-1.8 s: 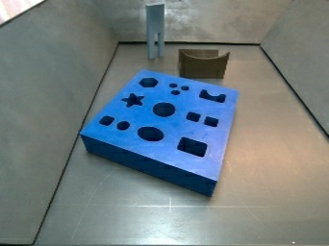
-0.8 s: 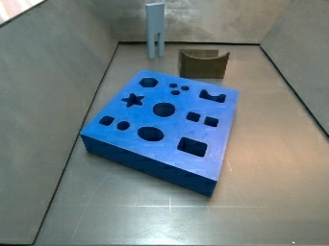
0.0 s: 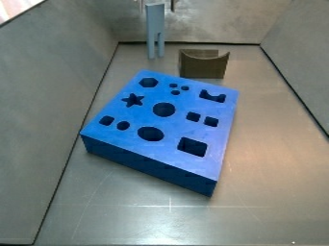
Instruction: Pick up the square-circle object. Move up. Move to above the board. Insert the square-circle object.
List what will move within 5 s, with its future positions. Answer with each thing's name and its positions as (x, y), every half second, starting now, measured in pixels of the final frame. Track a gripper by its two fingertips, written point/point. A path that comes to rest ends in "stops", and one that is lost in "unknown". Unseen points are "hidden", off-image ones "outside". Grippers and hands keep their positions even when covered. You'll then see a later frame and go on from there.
light blue two-pronged square-circle peg: (155, 29) (155, 29) (155, 29) (154, 29) (155, 23) (155, 9) hidden hidden hidden (156, 0) (157, 0)
gripper: (172, 11)/(144, 13) (170, 19)/(142, 21) (162, 22)/(150, 23) (162, 21)/(150, 22) (162, 17)/(150, 18) outside outside outside outside outside outside

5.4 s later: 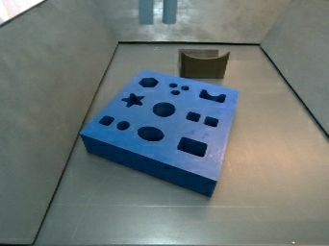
light blue two-pronged square-circle peg: (158, 0) (154, 0) (149, 10) (141, 28) (131, 49) (120, 68) (113, 78) (109, 82) (109, 94) (112, 101) (114, 107)
blue board with shaped holes: (164, 127) (164, 127) (164, 127) (164, 127) (164, 127) (164, 127) (164, 127) (164, 128) (165, 131) (168, 134) (171, 136)
gripper: outside outside outside outside (144, 44)/(123, 37) (134, 66)/(114, 58) (127, 71)/(107, 64) (124, 75)/(105, 66) (121, 91)/(104, 82) (130, 97)/(113, 88) (128, 104)/(112, 94)

